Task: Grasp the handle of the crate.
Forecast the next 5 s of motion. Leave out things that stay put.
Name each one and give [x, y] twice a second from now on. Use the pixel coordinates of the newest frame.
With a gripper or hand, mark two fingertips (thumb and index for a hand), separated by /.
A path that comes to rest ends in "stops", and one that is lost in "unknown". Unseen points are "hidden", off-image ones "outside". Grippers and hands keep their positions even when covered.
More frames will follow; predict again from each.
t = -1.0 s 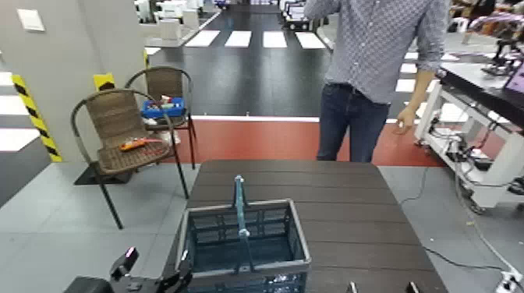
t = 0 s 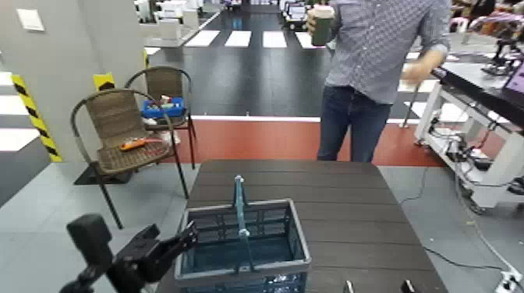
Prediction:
blue-gray plastic crate with handle: [243, 246] [243, 246] [243, 246] [243, 246] [243, 246] [243, 246] [242, 247] [245, 253] [237, 264] [244, 265] [251, 275]
green coffee cup with white lid: [322, 25] [320, 25] [318, 25] [317, 25] [319, 30] [322, 34] [337, 38] [382, 39] [387, 36] [382, 35] [380, 36]
left gripper: [155, 228]/[193, 224] [182, 217]/[210, 216] [209, 207]/[227, 208] [232, 199]/[241, 202] [238, 199]/[246, 203] [244, 198]/[250, 204] [245, 199]/[251, 206] [253, 204]/[260, 211] [250, 212]/[256, 219] [253, 217]/[261, 225] [255, 232]/[263, 241]
right gripper: [348, 282]/[407, 281] [346, 280]/[404, 280] [344, 279]/[401, 278] [342, 278]/[398, 277] [341, 277]/[396, 276] [339, 276]/[395, 275] [339, 276]/[393, 274] [339, 276]/[393, 274] [341, 276]/[397, 273] stops
hand on the left: [332, 16]/[317, 13] [330, 15]/[314, 13] [328, 14]/[312, 12] [326, 15]/[310, 12] [329, 20]/[315, 18] [332, 24]/[319, 23] [346, 29]/[332, 26] [391, 32]/[380, 29] [394, 29]/[382, 28] [388, 27]/[379, 23] [386, 27]/[377, 22]
hand on the right: [404, 73]/[401, 79] outside outside outside outside [373, 30]/[365, 35] [382, 34]/[374, 42] [380, 44]/[370, 47] [382, 34]/[370, 38] [379, 35]/[367, 39] [377, 35]/[366, 39]

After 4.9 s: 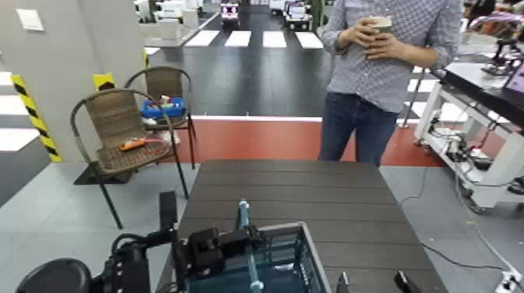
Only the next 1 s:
blue-gray plastic crate with handle: [250, 273] [254, 280] [256, 284]
left gripper: [254, 230]/[261, 239] [260, 241]/[268, 249] [266, 247]/[274, 257]

